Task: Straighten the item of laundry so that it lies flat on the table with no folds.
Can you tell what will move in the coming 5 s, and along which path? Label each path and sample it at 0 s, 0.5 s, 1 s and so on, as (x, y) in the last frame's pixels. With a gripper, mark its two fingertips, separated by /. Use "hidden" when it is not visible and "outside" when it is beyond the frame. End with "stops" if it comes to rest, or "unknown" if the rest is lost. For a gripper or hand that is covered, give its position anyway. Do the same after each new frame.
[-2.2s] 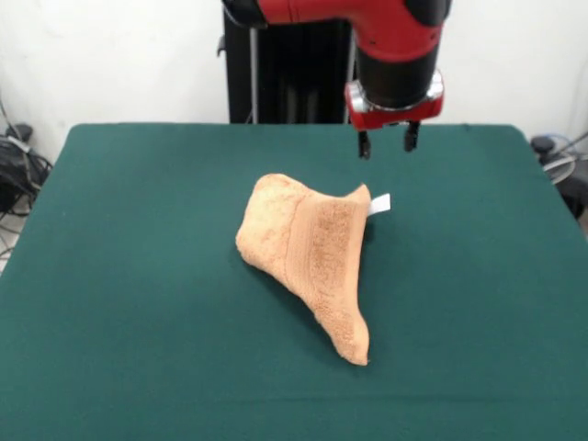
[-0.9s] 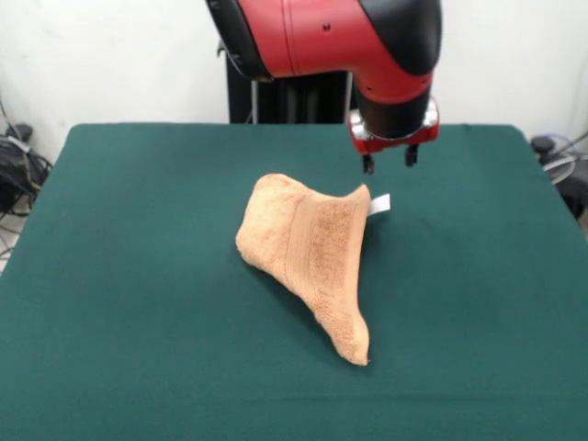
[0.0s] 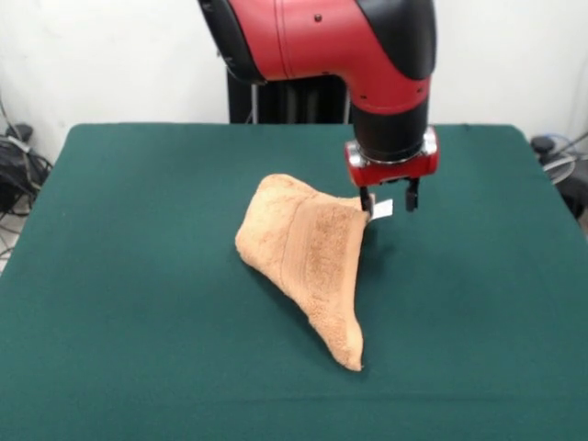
gripper: (410, 209)/(378, 216) (400, 209)/(369, 216) (360, 210)/(360, 210) (358, 210)/(358, 210) (376, 208)/(346, 213) (379, 208)/(349, 213) (379, 212)/(350, 217) (379, 223)/(350, 228) (379, 223)/(350, 228) (356, 226)/(356, 226) (356, 227)/(356, 227)

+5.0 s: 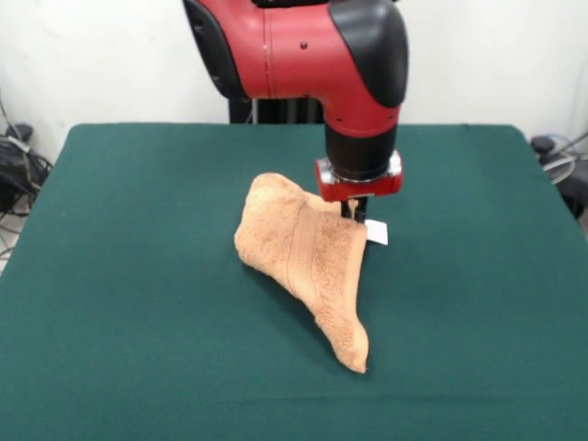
orange towel: (310, 256) (308, 257) (308, 257) (308, 257) (308, 257) (308, 257) (307, 257) (309, 252) (312, 240) (315, 225) (337, 209)
gripper: (356, 227)/(356, 227) (380, 224)/(352, 228) (379, 225)/(351, 229) (377, 227)/(350, 230) (368, 228)/(349, 230) (352, 230)/(352, 230) (352, 230)/(352, 230) (353, 223)/(353, 223) (353, 198)/(352, 198) (358, 154)/(357, 154) (365, 95)/(365, 95)

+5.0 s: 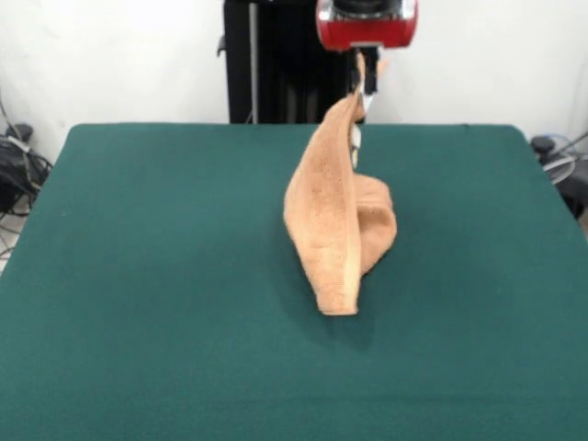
orange towel: (337, 209) (324, 217) (302, 234) (290, 235) (282, 236) (270, 242) (247, 253) (240, 256) (238, 257) (235, 255) (213, 263)
gripper: (365, 95)/(365, 95) (368, 85)/(367, 85) (321, 119)/(320, 119) (270, 146)/(270, 146) (251, 154)/(251, 154) (225, 147)/(225, 147) (195, 165)/(195, 165) (215, 173)/(181, 176) (222, 177)/(189, 181) (213, 162)/(178, 165) (213, 98)/(169, 98)

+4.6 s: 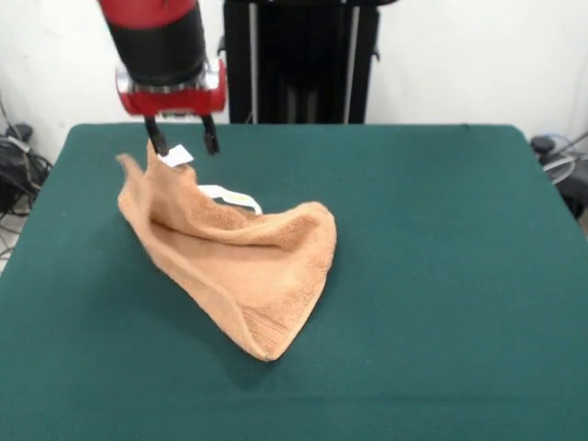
orange towel: (234, 255) (210, 264) stops
gripper: (210, 154)/(174, 157) (217, 87)/(173, 86) (255, 97)/(212, 97) (311, 151)/(275, 155) (328, 151)/(295, 157) (320, 168)/(286, 172) (323, 193)/(289, 197) (330, 195)/(296, 199) (324, 206)/(290, 209) (326, 231)/(294, 235) (328, 234)/(297, 238)

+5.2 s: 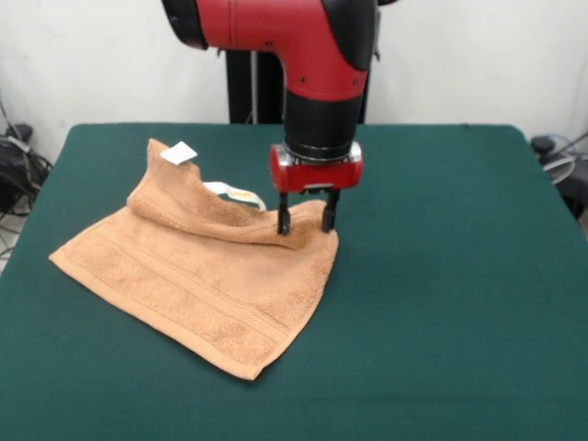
orange towel: (212, 262) (212, 262) (212, 262) (212, 262) (212, 262) (212, 262) (213, 260) (213, 260) (220, 256) (241, 238) (254, 233)
gripper: (324, 230)/(293, 234) (300, 218)/(300, 218) (305, 214)/(291, 215) (315, 204)/(285, 205) (321, 198)/(292, 199) (321, 218)/(293, 219) (317, 218)/(302, 219) (310, 218)/(310, 218) (325, 205)/(324, 205) (360, 175)/(359, 175) (379, 168)/(362, 166)

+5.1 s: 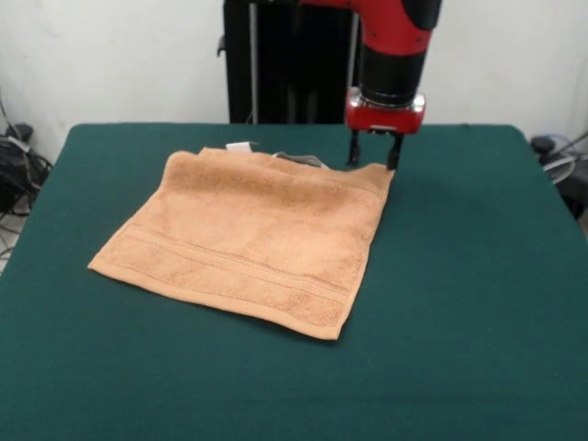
gripper: (390, 167)/(362, 165) (399, 160)/(371, 159) (405, 143)/(376, 142) (410, 96)/(379, 95) (368, 122)/(335, 120) (314, 158)/(281, 155) (307, 186)/(275, 183) (324, 210)/(294, 209) (329, 219)/(300, 219) (328, 221)/(299, 221) (310, 223)/(310, 223)

